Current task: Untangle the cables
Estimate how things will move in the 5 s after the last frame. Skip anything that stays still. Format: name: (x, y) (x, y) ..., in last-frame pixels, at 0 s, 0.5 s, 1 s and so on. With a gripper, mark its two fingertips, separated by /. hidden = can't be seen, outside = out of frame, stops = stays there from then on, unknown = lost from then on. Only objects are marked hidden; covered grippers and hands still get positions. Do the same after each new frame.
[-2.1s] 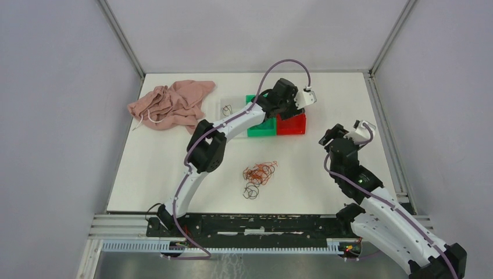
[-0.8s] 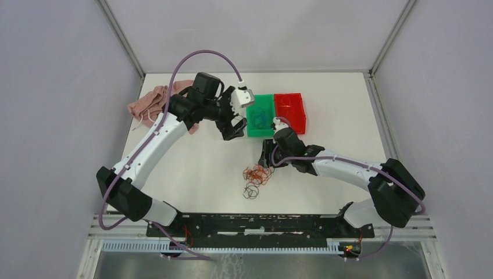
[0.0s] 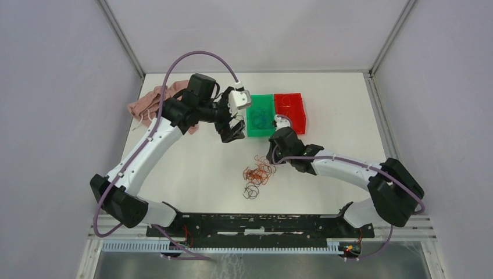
orange cable: (262, 166) (256, 161) (251, 157) (252, 154) (251, 147) (261, 137) (266, 121) (263, 107) (252, 88) (220, 55) (239, 62)
black cable: (261, 170) (258, 167) (256, 163) (256, 162) (256, 159) (258, 157) (257, 150) (259, 152) (264, 160) (273, 170) (267, 175)
robot's left gripper: (238, 115)/(244, 136) (239, 132)/(243, 153) (245, 142)/(244, 161) (249, 145)/(249, 145) (251, 133)/(251, 133) (257, 123)/(257, 123) (260, 106)/(260, 106) (258, 90)/(258, 90) (248, 57)/(248, 57) outside (217, 3)/(217, 3)
robot's right gripper: (268, 156)/(268, 156) (258, 142)/(258, 142) (250, 140)/(250, 140) (249, 140)/(252, 138) (259, 138)/(267, 132) (245, 145)/(251, 140) (248, 152)/(252, 150) (254, 159)/(257, 158) (259, 167)/(262, 166) (263, 173)/(267, 172) (261, 165)/(272, 163)

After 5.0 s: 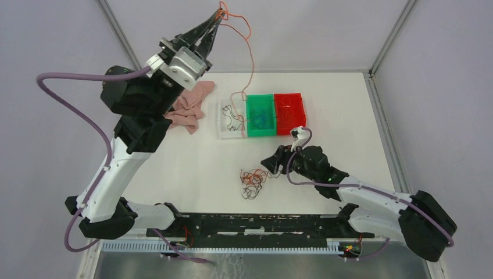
orange cable: (241, 63) (275, 63) (302, 65) (313, 71) (305, 78) (302, 79) (302, 88) (295, 105) (291, 112) (289, 116) (289, 116)
black cable: (267, 175) (272, 189) stops
robot's left gripper: (225, 9)/(225, 9) (272, 30)/(272, 30) (302, 32)/(302, 32) (314, 37)/(314, 37) (311, 31)/(311, 31) (305, 33)/(305, 33) (305, 49)/(305, 49) (297, 78)/(297, 78) (292, 87)/(292, 87) (291, 98)/(291, 98) (293, 108)/(293, 108)
robot's right gripper: (262, 161)/(273, 158) (278, 144)/(293, 141) (301, 127)/(318, 130) (314, 127)/(330, 132) (319, 130)/(335, 137) (321, 132)/(337, 139) (322, 134)/(337, 141) (325, 134)/(340, 141) (325, 135)/(340, 142) (327, 135)/(341, 143) (326, 129)/(338, 138)

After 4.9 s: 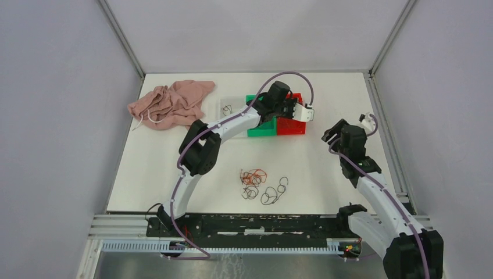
black cable: (273, 192) (273, 192) (273, 192) (273, 192) (273, 192) (277, 181) (275, 161) (256, 128) (224, 106) (227, 117) (229, 119)
robot's left gripper: (293, 108)/(293, 108) (293, 98)/(289, 116) (282, 92)/(278, 112) (245, 94)/(251, 116) (225, 109)/(238, 126) (202, 104)/(218, 118) (196, 106)/(212, 119) (177, 104)/(197, 111) (166, 103)/(186, 107) (169, 104)/(189, 109) (173, 106)/(192, 111)
robot's right gripper: (327, 131)/(339, 141) (317, 122)/(327, 131) (309, 117)/(315, 124) (290, 139)/(301, 143) (275, 187)/(287, 184) (279, 192)/(281, 191) (287, 163)/(287, 163) (250, 110)/(250, 110) (229, 103)/(229, 103) (231, 108)/(239, 106) (238, 108)/(247, 105)

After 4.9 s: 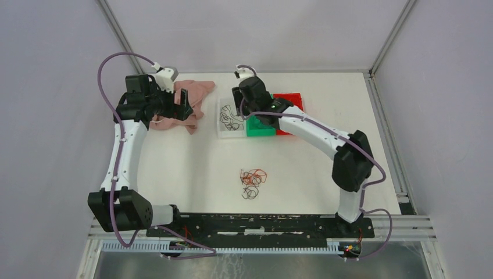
black cable: (250, 187) (250, 187) (250, 187) (250, 187) (250, 188) (244, 182) (237, 169) (229, 161) (227, 152) (228, 146) (226, 145)
orange cable: (253, 177) (253, 177) (253, 177) (253, 177) (252, 179) (248, 170) (239, 158) (232, 149) (229, 143) (228, 137) (227, 132)
robot's left gripper: (173, 105)/(192, 110) (177, 108)/(195, 114) (180, 111)/(197, 117) (183, 112)/(200, 118) (187, 113)/(204, 120) (189, 115)/(205, 122) (206, 129)/(217, 139) (218, 141)/(222, 154) (220, 150)/(223, 165) (220, 142)/(225, 157) (223, 146)/(226, 159)
robot's right gripper: (237, 106)/(246, 103) (254, 173)/(259, 168) (258, 174)/(259, 173) (254, 162)/(254, 162) (249, 176)/(255, 171) (251, 169)/(252, 169) (241, 154)/(241, 154) (234, 142)/(234, 142) (233, 137)/(233, 137) (231, 131)/(231, 131) (230, 125)/(230, 125)

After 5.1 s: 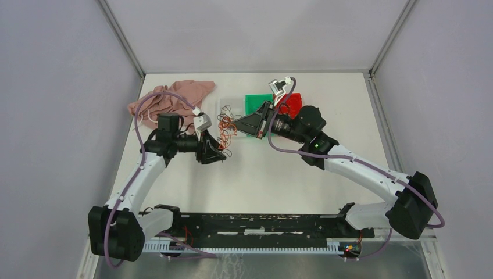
black cable: (226, 144) (220, 137) (204, 129) (214, 145) (213, 143) (211, 134) (211, 123) (210, 116) (208, 105) (199, 95) (182, 86)
orange cable: (226, 130) (230, 130) (208, 145) (225, 176) (223, 174) (214, 163) (213, 154) (221, 152) (232, 164) (238, 172) (243, 175)
robot's left gripper: (224, 149)/(226, 157) (219, 138)/(219, 138) (199, 114)/(199, 114) (203, 119)/(203, 119) (210, 121)/(210, 121) (210, 116)/(210, 116) (210, 103)/(210, 103) (208, 88)/(208, 88) (201, 66)/(201, 66) (183, 26)/(183, 26) outside
robot's right gripper: (230, 124)/(230, 124) (235, 127)/(235, 127) (254, 161)/(260, 158) (231, 153)/(240, 141) (210, 154)/(217, 140) (207, 141)/(212, 135) (208, 147)/(214, 142) (209, 151)/(215, 146) (220, 161)/(226, 157) (233, 171)/(239, 168) (240, 176)/(247, 173)

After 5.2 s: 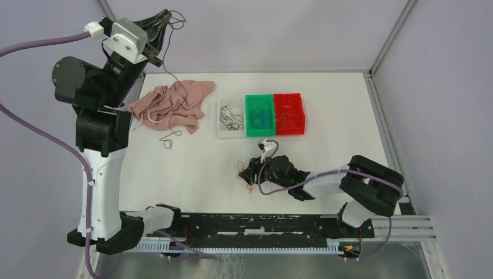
black cable: (174, 81) (204, 88) (215, 97) (222, 97) (230, 102) (233, 112) (232, 116) stops
robot's left gripper: (170, 10)/(170, 10) (197, 57)/(197, 57) (205, 60)/(205, 60) (209, 60)/(209, 60) (218, 61)/(218, 61) (231, 85)/(231, 85) (214, 89)/(214, 89) (224, 92)/(224, 92) (232, 104)/(232, 104) (229, 101)/(238, 114) (220, 82)/(230, 97)
robot's right gripper: (239, 173)/(248, 169) (240, 160)/(251, 154) (254, 150)/(267, 146) (261, 149)/(274, 146) (267, 148)/(281, 145) (272, 146)/(285, 145) (274, 145)/(288, 143) (276, 146)/(289, 145) (281, 146)/(294, 146) (281, 147)/(293, 146) (275, 151)/(287, 149)

